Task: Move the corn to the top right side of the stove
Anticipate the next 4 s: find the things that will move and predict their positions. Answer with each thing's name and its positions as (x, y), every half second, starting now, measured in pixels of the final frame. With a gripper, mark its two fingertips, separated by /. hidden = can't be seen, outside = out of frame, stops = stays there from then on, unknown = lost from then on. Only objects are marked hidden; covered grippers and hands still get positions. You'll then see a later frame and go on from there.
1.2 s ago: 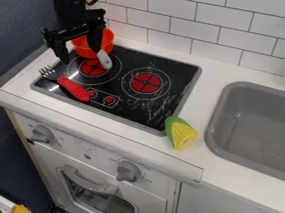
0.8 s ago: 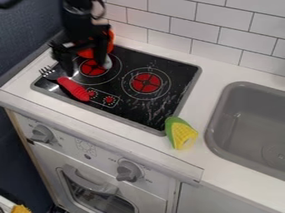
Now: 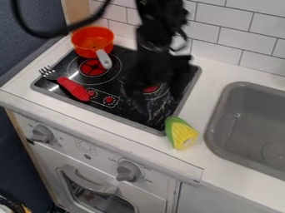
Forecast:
yellow and green toy corn: (181, 133) (181, 133) (187, 131) (191, 110) (195, 89) (199, 68) (202, 69) (204, 74) (205, 75)
black robot gripper: (142, 113)/(176, 100) (166, 141)/(202, 134) (174, 144)/(205, 139) (177, 121)/(208, 119) (181, 97)/(210, 99) (185, 74)/(212, 79) (188, 76)/(214, 81) (188, 78)/(217, 86) (183, 57)/(215, 64)

